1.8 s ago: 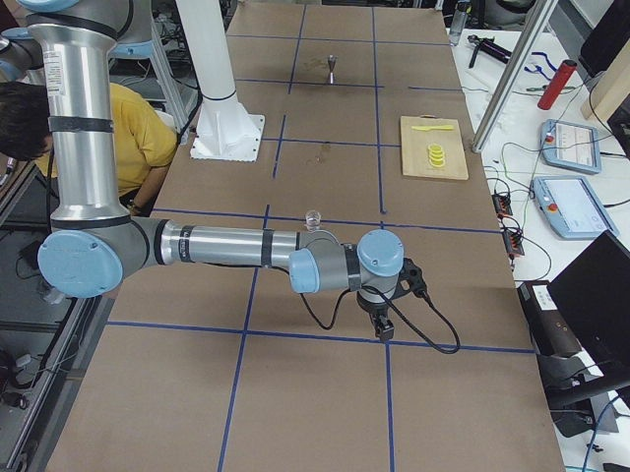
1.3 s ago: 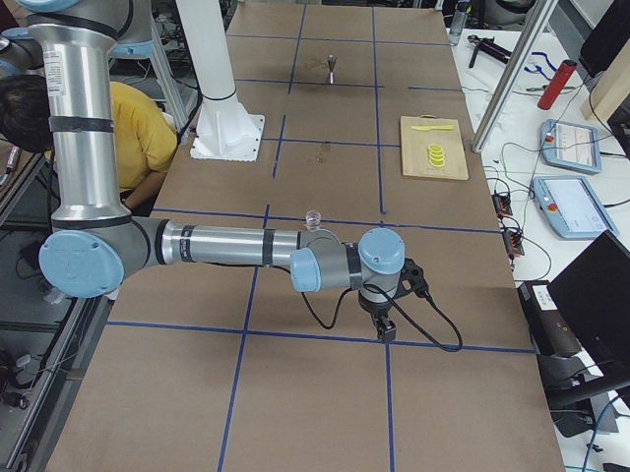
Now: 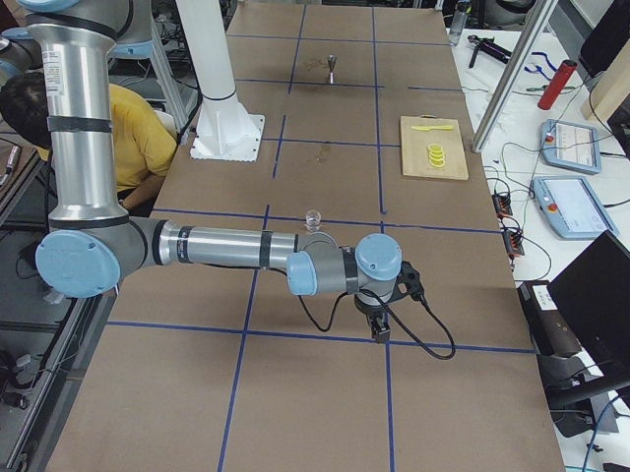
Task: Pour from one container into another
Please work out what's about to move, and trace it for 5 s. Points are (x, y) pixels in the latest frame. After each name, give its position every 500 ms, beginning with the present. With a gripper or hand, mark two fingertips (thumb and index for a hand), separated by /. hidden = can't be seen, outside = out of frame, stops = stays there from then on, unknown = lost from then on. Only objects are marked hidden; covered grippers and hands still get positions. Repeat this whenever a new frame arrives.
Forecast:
robot's left gripper: outside/(341, 1) outside/(340, 2) (344, 1)/(335, 3) (354, 17)/(346, 20) (345, 35)/(339, 38) (334, 42)/(328, 47) (325, 47)/(321, 54) (322, 57)/(318, 64) (322, 69)/(318, 76) (324, 68)/(321, 76) (326, 70)/(323, 78)

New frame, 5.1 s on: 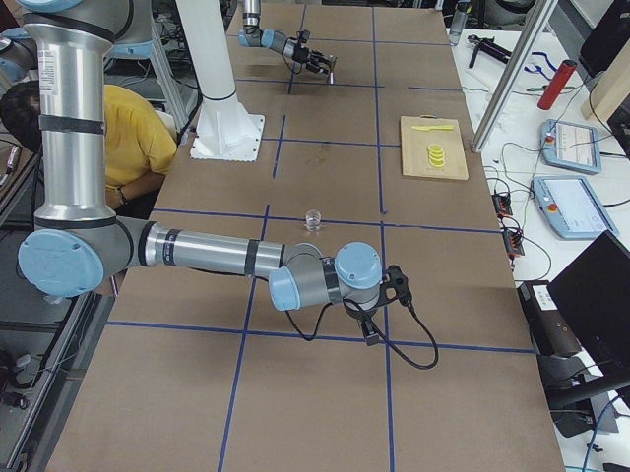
steel jigger: (332, 70) (332, 70) (332, 70) (334, 65) (335, 61) (337, 57) (341, 55) (344, 53) (349, 56) stops
hand on the left: outside outside outside outside outside outside outside outside (96, 171)/(94, 182) (104, 184)/(100, 197) (111, 197)/(105, 211)
robot's left gripper: (326, 70)/(324, 78) (332, 72)/(329, 81) (335, 72)/(333, 81) (336, 73)/(334, 79) (336, 74)/(335, 76) (341, 65)/(340, 67) (346, 56)/(344, 58) (348, 63)/(346, 64) (352, 66)/(350, 68) stops
robot's right gripper: (356, 303)/(368, 336) (356, 303)/(369, 336) (356, 303)/(368, 336) (357, 302)/(369, 335) (357, 302)/(369, 334) (359, 287)/(372, 319) (365, 255)/(377, 287) (360, 197)/(373, 225) (355, 162)/(363, 186) (346, 153)/(350, 176) (328, 151)/(329, 172)

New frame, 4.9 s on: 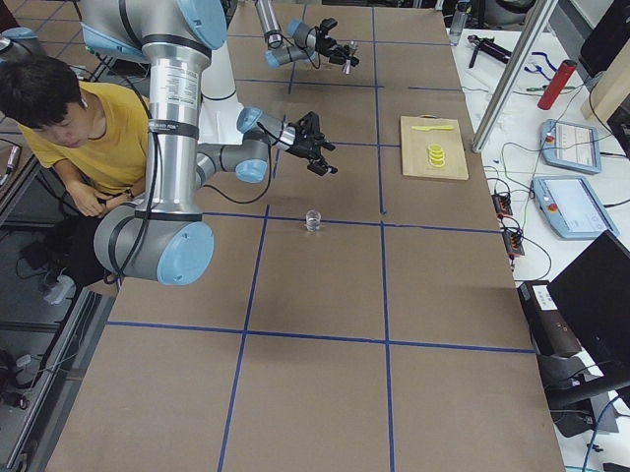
hand on the right: (101, 205)/(101, 215) (104, 203)/(104, 215) (107, 203)/(108, 214) (112, 203)/(112, 213) (113, 204)/(114, 215) stops
robot's right gripper: (331, 151)/(333, 172) (317, 159)/(318, 179) (310, 167)/(311, 187) (309, 175)/(310, 194) (310, 186)/(310, 207) (310, 195)/(310, 216) (310, 204)/(310, 224) (310, 208)/(309, 229) stops

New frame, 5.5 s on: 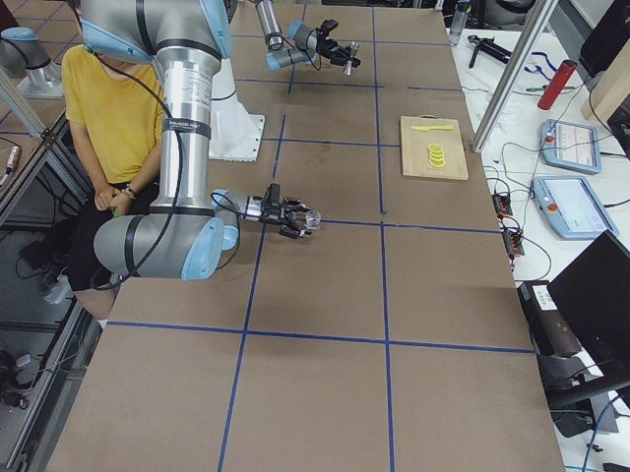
small clear glass cup: (313, 220) (313, 220) (313, 220) (316, 215) (321, 202) (324, 173) (326, 143) (328, 117) (330, 101) (333, 92) (337, 87)
steel jigger: (351, 58) (351, 58) (351, 59) (351, 59) (351, 59) (351, 66) (350, 73) (349, 81) (347, 88) (345, 93) (344, 97)
robot's left gripper: (355, 69)/(353, 71) (355, 70)/(352, 71) (355, 70)/(352, 71) (355, 69)/(352, 71) (355, 69)/(352, 71) (354, 70)/(352, 72) (354, 80)/(352, 83) (353, 95)/(350, 97) (352, 102)/(348, 104) (345, 107)/(341, 109) (344, 110)/(340, 111)
robot's right gripper: (312, 212)/(311, 232) (313, 210)/(313, 229) (315, 213)/(315, 228) (317, 217)/(317, 228) (323, 205)/(324, 215) (329, 165)/(330, 175) (329, 131)/(331, 141) (330, 114)/(332, 123) (331, 98)/(334, 106) (335, 91)/(339, 97) (341, 84)/(344, 89)

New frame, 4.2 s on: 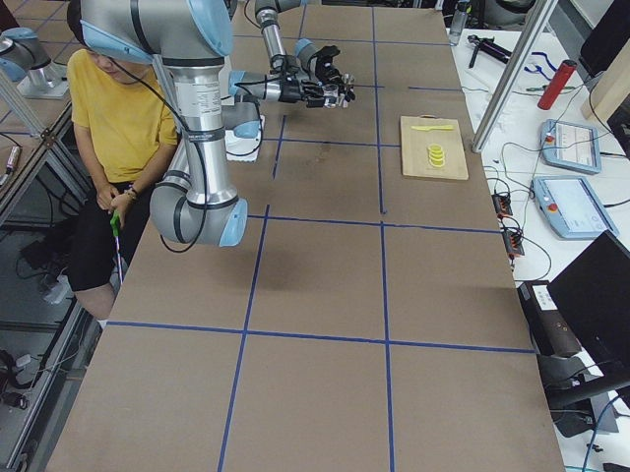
small clear glass cup: (331, 94) (335, 89) (339, 85) (343, 81) (344, 82) stops
steel jigger: (346, 90) (345, 95) (343, 99) (341, 103) (340, 104) stops
hand on the left: (117, 194)/(111, 207) (117, 194)/(111, 207) (117, 194)/(111, 207) (117, 195)/(110, 206) (117, 195)/(110, 206) (117, 195)/(110, 206) (117, 195)/(110, 206) (117, 195)/(110, 206) (112, 165)/(104, 169) (100, 94)/(88, 79) (103, 76)/(87, 58)
robot's left gripper: (349, 104)/(345, 106) (344, 108)/(340, 110) (344, 113)/(340, 114) (345, 117)/(341, 119) (343, 119)/(339, 121) stops
robot's right gripper: (332, 94)/(335, 101) (338, 89)/(341, 94) (342, 83)/(346, 88) (344, 79)/(347, 83) (344, 80)/(348, 83) (345, 83)/(348, 85) (344, 85)/(348, 86) (344, 87)/(348, 87) stops

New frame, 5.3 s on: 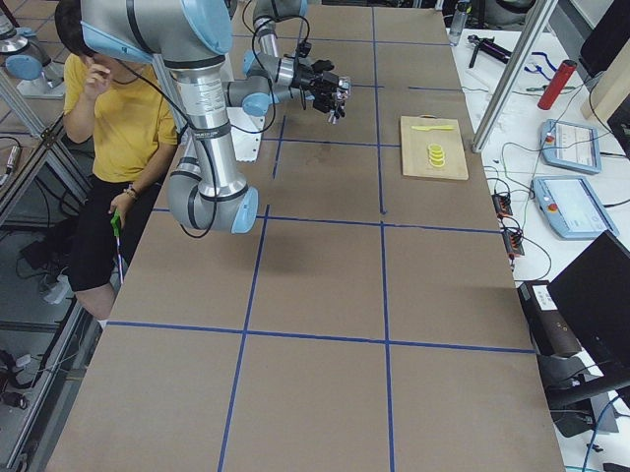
small clear glass cup: (344, 87) (344, 87) (344, 86) (344, 85) (344, 85) (343, 85) (343, 86) (343, 89) (343, 107) (344, 131) (345, 151)
steel jigger: (336, 106) (335, 106) (334, 106) (334, 106) (334, 106) (334, 106) (337, 104) (341, 100) (344, 87) (345, 70) (346, 57)
hand on the left: (108, 77)/(90, 59) (119, 80)/(99, 58) (119, 81)/(102, 59) (118, 82)/(103, 59) (116, 82)/(105, 60) (104, 77)/(89, 58) (100, 76)/(82, 58) (100, 78)/(83, 59) (104, 100)/(91, 88) (109, 130)/(102, 128) (113, 155)/(111, 161)
robot's left gripper: (339, 121)/(335, 122) (339, 121)/(334, 123) (338, 122)/(333, 123) (338, 121)/(334, 123) (338, 121)/(334, 122) (338, 120)/(334, 122) (340, 118)/(336, 120) (345, 114)/(341, 115) (350, 98)/(347, 100) (354, 83)/(351, 85) (347, 57)/(345, 59)
robot's right gripper: (344, 92)/(349, 88) (344, 93)/(349, 88) (344, 92)/(349, 87) (345, 92)/(349, 86) (345, 91)/(349, 84) (343, 91)/(348, 85) (344, 81)/(348, 81) (344, 82)/(347, 87) (343, 113)/(346, 121) (346, 139)/(348, 148) (348, 151)/(350, 160)

